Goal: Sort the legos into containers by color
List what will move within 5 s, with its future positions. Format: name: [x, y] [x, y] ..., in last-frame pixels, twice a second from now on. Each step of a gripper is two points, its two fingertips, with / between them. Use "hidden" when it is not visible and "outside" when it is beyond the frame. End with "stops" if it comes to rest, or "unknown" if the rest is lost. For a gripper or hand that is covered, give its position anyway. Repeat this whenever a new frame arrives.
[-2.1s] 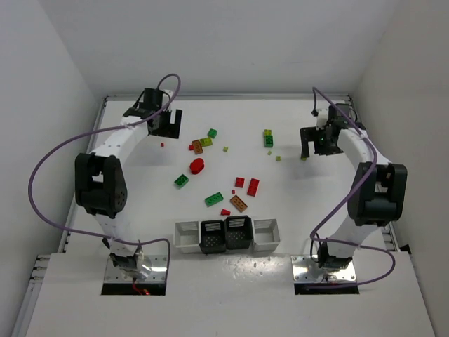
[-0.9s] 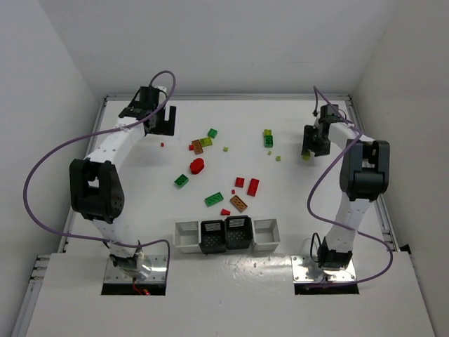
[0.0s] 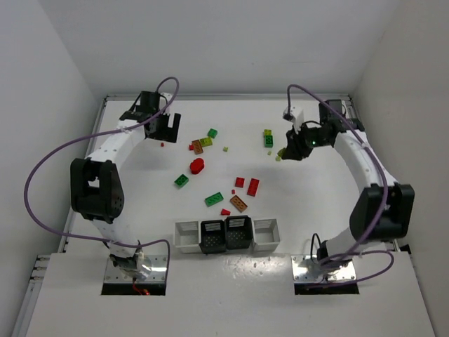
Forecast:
lime square brick: [283, 153] [278, 193] [276, 214] [268, 223] [265, 238] [265, 235] stops
lime rectangular brick: [206, 142] [206, 142] [206, 142] [206, 142] [206, 142] [206, 142] [206, 142] hidden hidden [214, 140] [243, 192]
robot's left gripper: [152, 135]/[174, 139] [156, 138]/[178, 142] [164, 160]/[184, 164] [167, 154]/[187, 158] [174, 142]/[193, 146] [200, 132]/[214, 140] [203, 134]/[213, 142] [201, 142]/[210, 151] [201, 148]/[205, 153] [212, 142]/[215, 148] [247, 207]/[246, 214]
robot's right gripper: [283, 157]/[285, 153] [280, 198]/[280, 192] [279, 217]/[277, 211] [270, 225]/[268, 219] [267, 235]/[262, 220] [259, 223]/[260, 204] [255, 192]/[265, 176] [253, 166]/[269, 158] [254, 160]/[269, 154] [261, 141]/[278, 142] [262, 121]/[276, 123]

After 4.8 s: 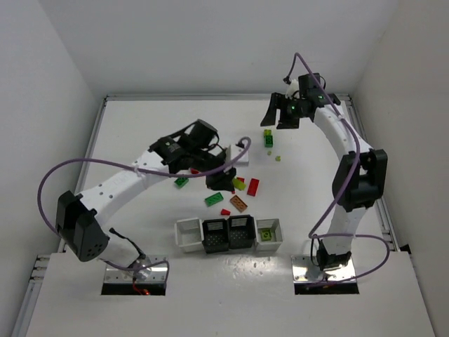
lime rectangular brick: [239, 184] [251, 205] [264, 226] [272, 232] [273, 232] [273, 232] [273, 232] [273, 232] [273, 232] [273, 232] hidden
small lime square plate: [267, 133] [267, 133] [267, 133] [267, 133] [267, 133] [267, 133] [267, 133] [273, 126] [268, 182] [265, 209] hidden
robot's left gripper: [235, 182]/[235, 189] [261, 222]/[259, 229] [266, 226]/[265, 234] [268, 212]/[267, 226] [198, 120]/[216, 133] [179, 121]/[200, 129] [178, 126]/[198, 134] [194, 130]/[209, 138] [222, 142]/[235, 149] [219, 150]/[233, 157] [218, 150]/[233, 156]
robot's right gripper: [262, 125]/[276, 127] [264, 125]/[278, 127] [269, 127]/[283, 130] [269, 128]/[282, 130] [264, 131]/[278, 133] [261, 134]/[275, 134] [265, 134]/[271, 133] [269, 114]/[274, 111] [267, 188]/[269, 181] [265, 222]/[263, 214] [267, 235]/[265, 227]

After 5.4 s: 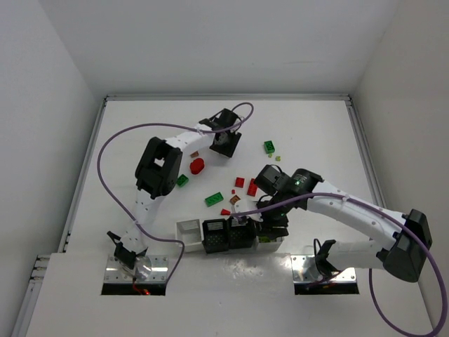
robot's left gripper: [221, 152]/[230, 156] [224, 149]/[230, 152] [224, 156]/[227, 157] [223, 140]/[226, 142] [249, 186]/[249, 189] [268, 225]/[268, 228] [269, 223]/[267, 237] [229, 120]/[237, 131] [202, 115]/[213, 122] [197, 116]/[208, 122] [195, 116]/[206, 122]
robot's right gripper: [270, 239]/[265, 223] [266, 233]/[263, 217] [248, 194]/[256, 179] [260, 118]/[277, 117] [284, 139]/[297, 137] [282, 156]/[292, 152] [283, 159]/[293, 155] [283, 160]/[290, 156] [277, 161]/[290, 157] [273, 163]/[284, 160] [274, 164]/[284, 161]

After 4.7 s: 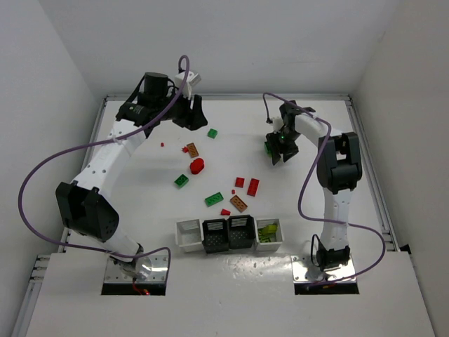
robot's left gripper: [196, 116]/[207, 122] [196, 116]/[206, 122] [196, 120]/[206, 125] [218, 149]/[229, 153] [238, 145]/[249, 147] [248, 153]/[259, 155] [255, 159]/[267, 162] [258, 169]/[268, 172] [262, 169]/[272, 172] [263, 159]/[271, 162] [267, 155]/[274, 158]
robot's right gripper: [274, 164]/[284, 161] [275, 163]/[282, 161] [277, 161]/[279, 160] [279, 150]/[282, 148] [267, 213]/[267, 210] [269, 237]/[268, 233] [274, 239]/[270, 226] [272, 176]/[279, 169] [302, 147]/[312, 146] [303, 147]/[314, 149] [304, 144]/[314, 147]

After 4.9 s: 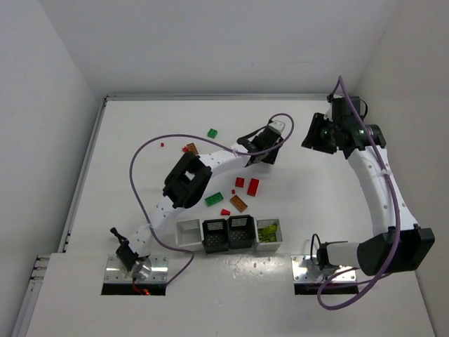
robot's left gripper: [266, 156]/[274, 159] [270, 155]/[273, 157] [268, 164]/[269, 165] [270, 165]/[271, 166] [269, 215]/[269, 217] [271, 221]/[270, 230] [256, 176]/[260, 188] [167, 121]/[187, 125] [155, 140]/[173, 142] [156, 152]/[174, 156] [168, 167]/[183, 175]
robot's right gripper: [304, 144]/[314, 147] [304, 144]/[313, 147] [300, 146]/[306, 148] [297, 148]/[302, 147] [288, 147]/[294, 147] [281, 147]/[296, 148] [279, 145]/[295, 143] [265, 148]/[281, 139] [266, 147]/[281, 137] [269, 149]/[274, 145] [266, 147]/[271, 142]

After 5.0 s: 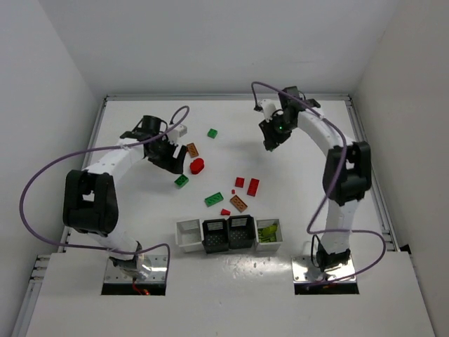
dark green brick: [270, 146] hidden hidden [239, 234] [239, 234] [239, 234] [239, 234] [238, 233] [234, 229] stops
green square brick: [181, 181] [181, 181] [182, 176] [181, 172] [189, 168] [216, 186] [233, 215] [242, 231] stops
robot's left gripper: [168, 165]/[183, 173] [175, 177]/[187, 184] [182, 174]/[188, 177] [182, 169]/[188, 172] [184, 159]/[189, 160] [218, 188]/[220, 195] [238, 218]/[239, 226] [244, 218]/[244, 233] [198, 134]/[213, 147] [159, 144]/[175, 146] [160, 148]/[175, 150]
robot's right gripper: [267, 148]/[271, 144] [237, 188]/[238, 180] [243, 223]/[240, 214] [245, 232]/[239, 217] [230, 183]/[237, 164] [264, 141]/[280, 139] [249, 128]/[264, 128] [243, 128]/[258, 125] [219, 127]/[233, 118] [212, 141]/[222, 128] [214, 146]/[223, 131]

